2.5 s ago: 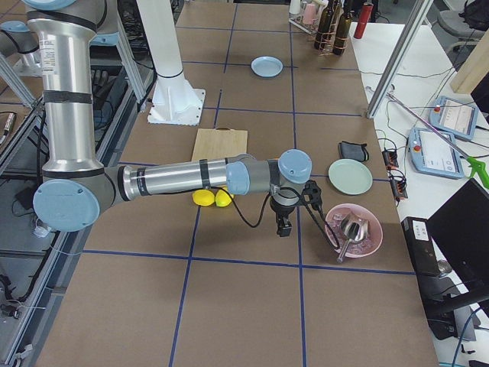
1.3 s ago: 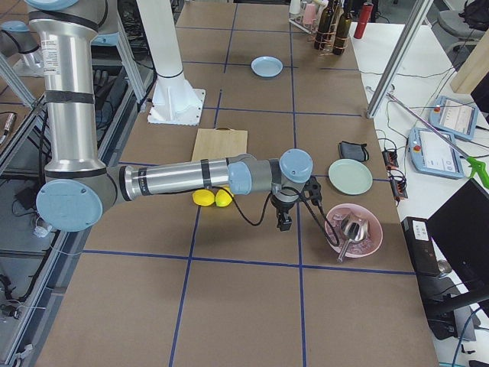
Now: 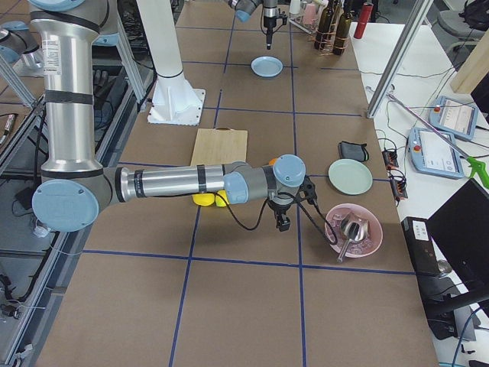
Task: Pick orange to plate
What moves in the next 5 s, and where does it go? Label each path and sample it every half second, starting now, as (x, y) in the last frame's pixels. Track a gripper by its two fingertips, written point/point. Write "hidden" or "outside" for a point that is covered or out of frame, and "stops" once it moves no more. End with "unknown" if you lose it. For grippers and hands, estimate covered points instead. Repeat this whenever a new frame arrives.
light blue plate: (267, 67) (267, 67) (267, 67) (267, 67) (269, 73) (272, 81) (268, 93) (264, 100) (261, 107) stops
left gripper: (269, 50)/(269, 47) (268, 54)/(268, 52) (268, 59)/(268, 57) (267, 61)/(267, 59) (271, 66)/(271, 64) (274, 73)/(274, 70) (268, 84)/(268, 81) (266, 90)/(266, 87) (263, 95)/(263, 93) stops
right gripper: (283, 231)/(281, 226) (282, 231)/(280, 226) (281, 232)/(279, 226) (281, 232)/(279, 226) (282, 230)/(280, 225) (283, 228)/(280, 222) (283, 223)/(281, 218) (285, 214)/(283, 209) (288, 206)/(286, 200) (288, 195)/(285, 190) (286, 184)/(283, 178)

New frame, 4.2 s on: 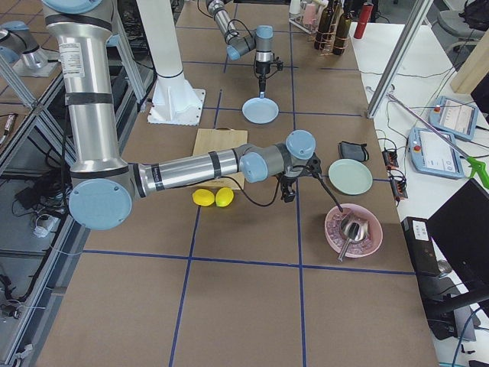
orange fruit: hidden hidden hidden (277, 167) (277, 167) (277, 166) (277, 164) (273, 151) (268, 132) (263, 113) (261, 108)
left gripper: (262, 98)/(262, 96) (262, 95)/(262, 92) (262, 92)/(262, 89) (262, 89)/(262, 86) (263, 89)/(263, 86) (263, 88)/(263, 85) (263, 87)/(263, 84) (262, 81)/(262, 78) (262, 72)/(262, 69) (261, 64)/(261, 61) (261, 61)/(261, 58)
right gripper: (289, 202)/(287, 196) (287, 190)/(284, 185) (285, 179)/(282, 173) (283, 168)/(280, 162) (283, 172)/(279, 164) (282, 173)/(279, 165) (282, 170)/(279, 163) (278, 157)/(275, 151) (271, 139)/(269, 132) (264, 120)/(263, 113) (262, 114)/(261, 108)

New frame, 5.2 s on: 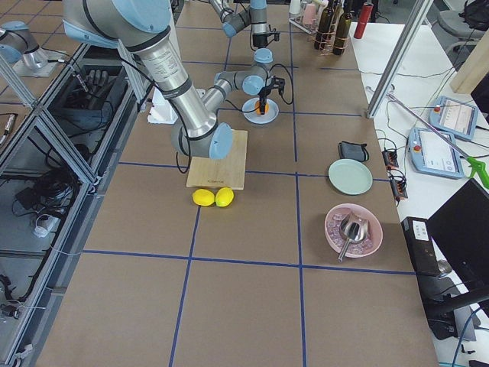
left gripper: (261, 61)/(261, 58) (261, 59)/(261, 56) (263, 54)/(263, 51) (274, 35)/(274, 32) (283, 20)/(283, 17) outside outside outside outside outside outside
right gripper: (262, 115)/(261, 108) (262, 113)/(262, 106) (263, 106)/(263, 100) (276, 132)/(275, 126) (287, 161)/(286, 156) (291, 200)/(289, 194) (292, 224)/(290, 218) (290, 233)/(288, 227) (288, 243)/(286, 237) (286, 247)/(285, 241) (285, 247)/(284, 241)

